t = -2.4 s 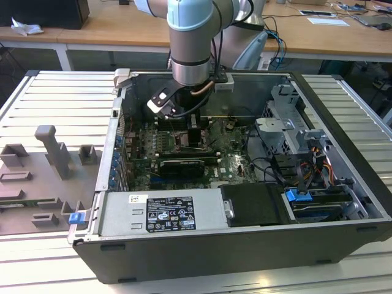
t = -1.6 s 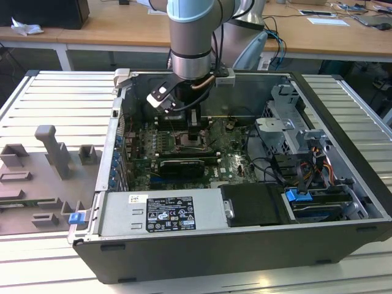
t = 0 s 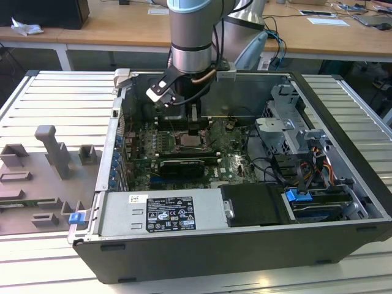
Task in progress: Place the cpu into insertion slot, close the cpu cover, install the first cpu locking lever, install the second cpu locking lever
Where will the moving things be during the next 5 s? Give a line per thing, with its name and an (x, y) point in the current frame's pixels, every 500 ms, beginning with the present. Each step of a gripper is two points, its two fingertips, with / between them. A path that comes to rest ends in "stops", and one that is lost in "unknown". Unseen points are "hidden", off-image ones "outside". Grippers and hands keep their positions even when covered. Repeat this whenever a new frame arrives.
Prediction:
gripper: (194, 143)/(194, 143) (194, 141)/(194, 141) (196, 137)/(196, 137) (197, 133)/(197, 133) (198, 135)/(198, 135) (202, 133)/(202, 133) (211, 133)/(211, 132) (218, 132)/(218, 132) (223, 132)/(223, 132) (226, 132)/(226, 131) (228, 130)/(228, 130)

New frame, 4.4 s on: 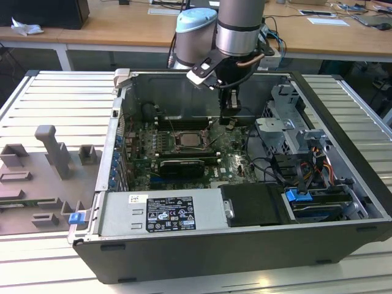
metal CPU socket cover: (208, 131) (208, 131) (208, 131) (208, 131) (208, 131) (208, 131) (207, 130) (205, 130) (202, 130) (199, 133) (194, 137)
gripper: (226, 132)/(226, 131) (228, 130)/(228, 130) (230, 131)/(230, 130) (230, 131)/(230, 131) (230, 131)/(230, 131) (229, 132)/(229, 132) (223, 132)/(223, 132) (218, 133)/(218, 132) (213, 133)/(213, 133) (208, 134)/(208, 134) (205, 137)/(205, 136)

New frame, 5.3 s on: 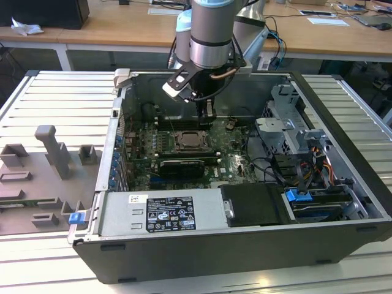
gripper: (203, 137)/(203, 137) (196, 138)/(196, 138) (193, 139)/(193, 138) (192, 139)/(192, 138) (192, 138)/(192, 138) (192, 135)/(192, 135) (193, 129)/(193, 129) stops

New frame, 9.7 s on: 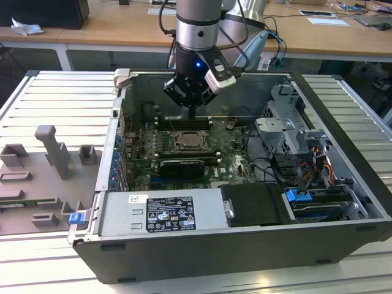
thin metal CPU locking lever: (172, 127) (172, 127) (172, 127) (172, 127) (172, 127) (172, 127) (172, 127) (172, 127) (176, 125) (181, 125) (186, 127)
gripper: (192, 126)/(192, 127) (192, 127)/(191, 127) (184, 127)/(183, 127) (180, 127)/(179, 127) (168, 128)/(168, 128) (162, 129)/(162, 129) (162, 128)/(161, 128) (162, 126)/(161, 126) (171, 125)/(170, 125) (180, 125)/(180, 125) (183, 126)/(183, 126)

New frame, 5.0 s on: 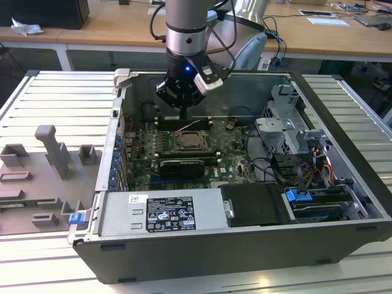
gripper: (183, 126)/(183, 126) (184, 124)/(183, 124) (185, 126)/(185, 126) (185, 127)/(185, 127) (187, 128)/(187, 128) (189, 129)/(189, 129) (193, 129)/(192, 129) (195, 131)/(194, 131) (195, 132)/(195, 132) stops

